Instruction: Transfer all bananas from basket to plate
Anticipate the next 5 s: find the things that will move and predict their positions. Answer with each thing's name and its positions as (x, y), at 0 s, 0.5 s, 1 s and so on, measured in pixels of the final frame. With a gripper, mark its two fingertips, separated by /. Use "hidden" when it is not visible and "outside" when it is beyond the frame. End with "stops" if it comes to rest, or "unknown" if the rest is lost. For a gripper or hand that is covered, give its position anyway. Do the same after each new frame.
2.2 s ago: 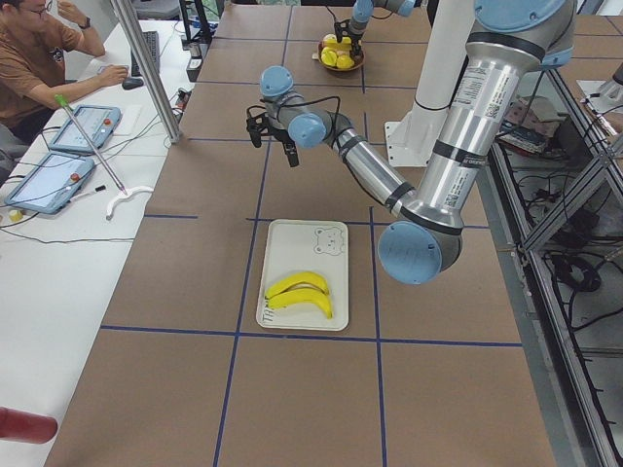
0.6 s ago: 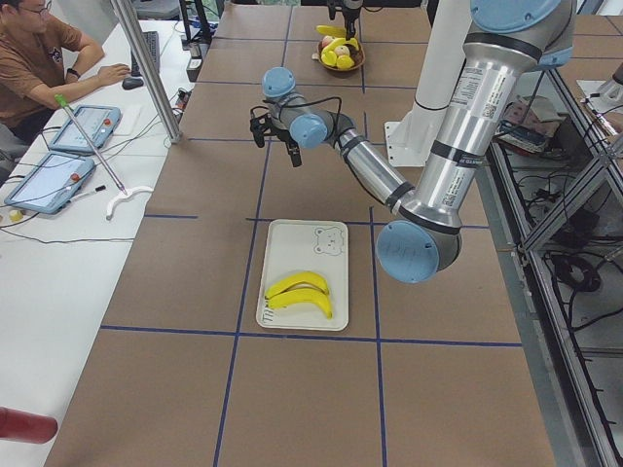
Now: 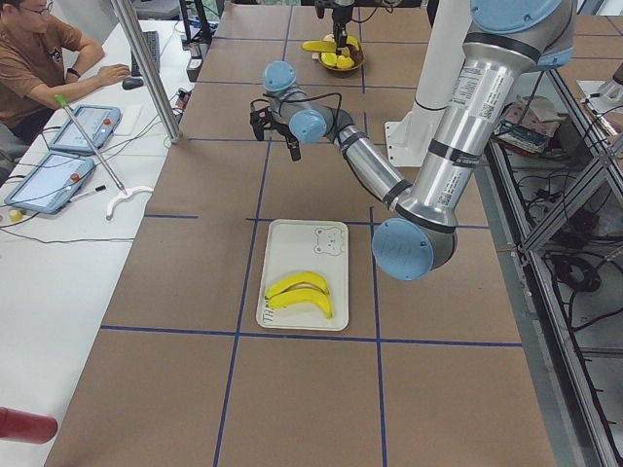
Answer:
yellow banana: (322, 46) (324, 64) (325, 82) (328, 86) (332, 86) (333, 86) (334, 86) (332, 88) (329, 92) (311, 122) (293, 174)
robot's left gripper: (296, 159)/(290, 137) (294, 152)/(290, 128) (290, 137)/(289, 111) (292, 115)/(289, 88) (307, 102)/(302, 75) (314, 98)/(309, 73) (322, 96)/(317, 73) (321, 91)/(318, 80) (319, 92)/(317, 83) (300, 120)/(297, 111) (282, 180)/(280, 171)
robot's right gripper: (337, 55)/(335, 49) (323, 78)/(321, 76) (329, 88)/(327, 88) (336, 90)/(334, 92) (337, 87)/(335, 90) (338, 87)/(335, 91) (338, 86)/(336, 90) (338, 85)/(336, 89) (340, 77)/(335, 86) (337, 70)/(333, 76) (320, 62)/(321, 60)

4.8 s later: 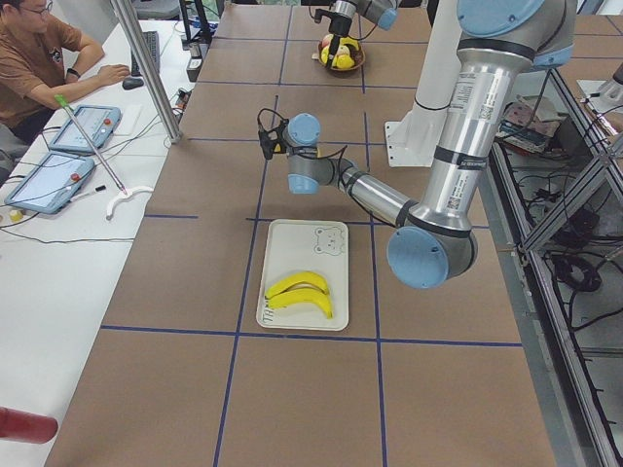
yellow banana: (295, 149) (291, 204) (291, 232) (294, 240) (296, 248) stops
robot's left gripper: (286, 151)/(284, 142) (285, 213)/(283, 204) (290, 246)/(287, 238) (292, 257)/(288, 244) (300, 246)/(294, 221) (305, 210)/(299, 185) (304, 201)/(298, 176) stops
robot's right gripper: (326, 66)/(326, 68) (319, 59)/(320, 54) (318, 55)/(320, 49) (317, 53)/(319, 48) (319, 49)/(320, 42) (331, 40)/(330, 32) (343, 39)/(340, 32) (346, 40)/(343, 34) (347, 41)/(344, 35) (349, 43)/(346, 38) (348, 44)/(347, 41)

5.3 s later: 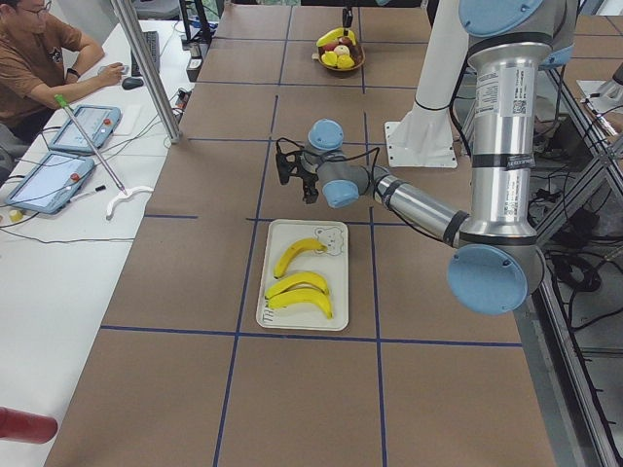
yellow banana: (336, 36) (319, 19) (304, 24) (288, 46) (295, 62) (304, 78) (313, 94) (314, 97) (314, 97) (314, 98) (306, 115)
robot's left gripper: (305, 199)/(299, 174) (305, 198)/(299, 173) (299, 175)/(295, 150) (296, 138)/(291, 113) (298, 110)/(292, 85) (297, 107)/(292, 82) (304, 110)/(299, 86) (310, 108)/(305, 86) (309, 104)/(306, 91) (309, 103)/(306, 94) (306, 111)/(304, 102)
robot's right gripper: (345, 37)/(344, 35) (331, 17)/(331, 16) (307, 21)/(307, 21) (297, 44)/(297, 45) (304, 75)/(304, 75) (319, 97)/(318, 97) (322, 99)/(321, 99) (322, 99)/(321, 99) (323, 98)/(322, 98) (325, 93)/(323, 94) (328, 85)/(325, 86)

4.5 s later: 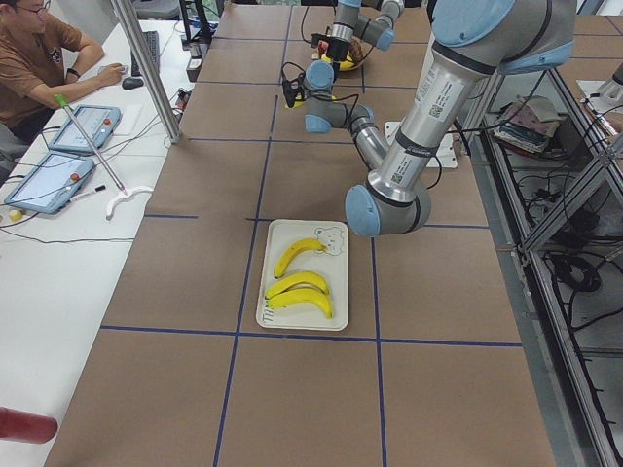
yellow banana: (314, 97) (306, 115) (303, 146) (303, 185) (303, 210) (303, 226) (303, 232) stops
robot's left gripper: (309, 103)/(306, 94) (306, 110)/(304, 101) (296, 145)/(294, 137) (299, 193)/(298, 185) (300, 220)/(298, 212) (297, 232)/(295, 225) (295, 239)/(292, 219) (277, 230)/(277, 207) (263, 258)/(269, 232) (266, 298)/(272, 267) (282, 320)/(286, 287)
robot's right gripper: (325, 93)/(323, 94) (328, 85)/(325, 86) (323, 72)/(322, 72) (319, 68)/(318, 68) (319, 68)/(318, 68) (319, 68)/(318, 67) (311, 62)/(312, 60) (300, 48)/(299, 40) (292, 19)/(289, 10) (298, 0)/outside (308, 2)/outside

